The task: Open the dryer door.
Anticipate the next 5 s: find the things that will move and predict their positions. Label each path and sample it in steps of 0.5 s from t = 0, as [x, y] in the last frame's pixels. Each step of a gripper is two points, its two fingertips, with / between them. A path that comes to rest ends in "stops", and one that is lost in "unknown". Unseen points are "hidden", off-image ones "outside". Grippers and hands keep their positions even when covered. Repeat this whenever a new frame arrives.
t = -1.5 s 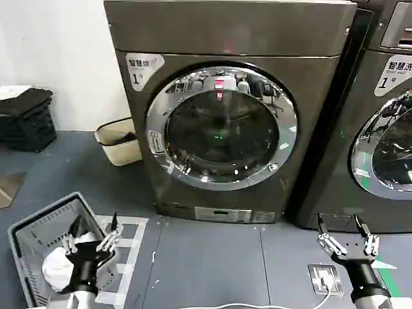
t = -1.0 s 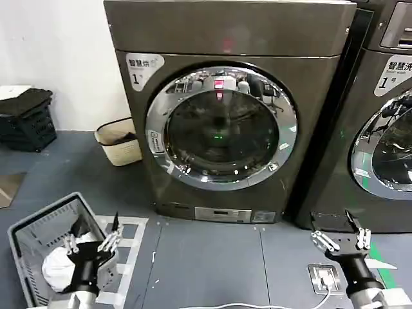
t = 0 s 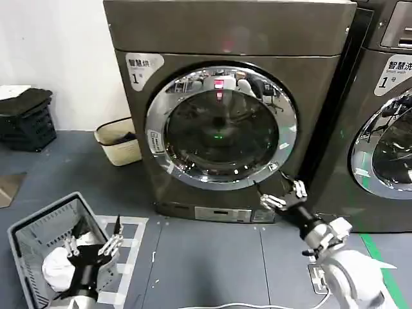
right gripper: [254, 180]/[280, 170] [231, 170]/[256, 159] [208, 160]/[232, 147] [189, 153]/[212, 139] [177, 151]/[198, 136] [166, 150]/[187, 135] [160, 149]/[180, 135] [156, 148]/[176, 134] [152, 147]/[172, 132] [145, 153]/[164, 137] [141, 164]/[159, 145]

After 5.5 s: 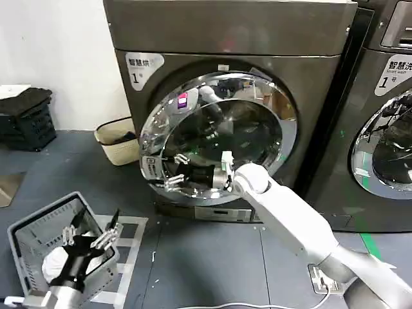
round chrome-rimmed dryer door: [218, 138] [217, 144] [217, 150] [220, 159] [224, 165] [224, 166] [226, 168] [239, 178] [280, 191] [346, 202] [367, 190]
left gripper: [86, 206]/[119, 209] [84, 194]/[116, 198] [88, 182]/[118, 188] [102, 166]/[129, 173] [122, 158]/[147, 167] [153, 157]/[176, 170] [182, 157]/[204, 174] [215, 158]/[235, 178] [248, 162]/[267, 182] [276, 165]/[295, 186] [295, 162]/[311, 186]
right gripper: [147, 181]/[161, 158] [154, 197]/[163, 170] [164, 212]/[167, 179] [183, 232]/[180, 196] [212, 239]/[206, 202] [250, 233]/[246, 196] [292, 242]/[293, 204] [343, 237]/[357, 205] [384, 223]/[406, 195] outside outside

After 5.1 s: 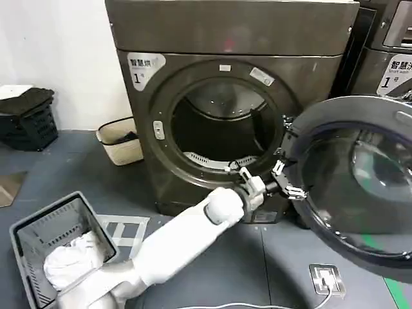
round chrome-rimmed dryer door: [369, 187] [372, 158] [371, 175] [369, 183] stops
left gripper: [298, 162]/[313, 186] [305, 158]/[326, 182] [301, 165]/[319, 190] [262, 164]/[284, 186] [214, 166]/[237, 181] [175, 175]/[194, 180] [136, 184]/[152, 180] [104, 194]/[119, 185] [78, 203]/[92, 195] [52, 214]/[65, 204] [41, 225]/[57, 213]

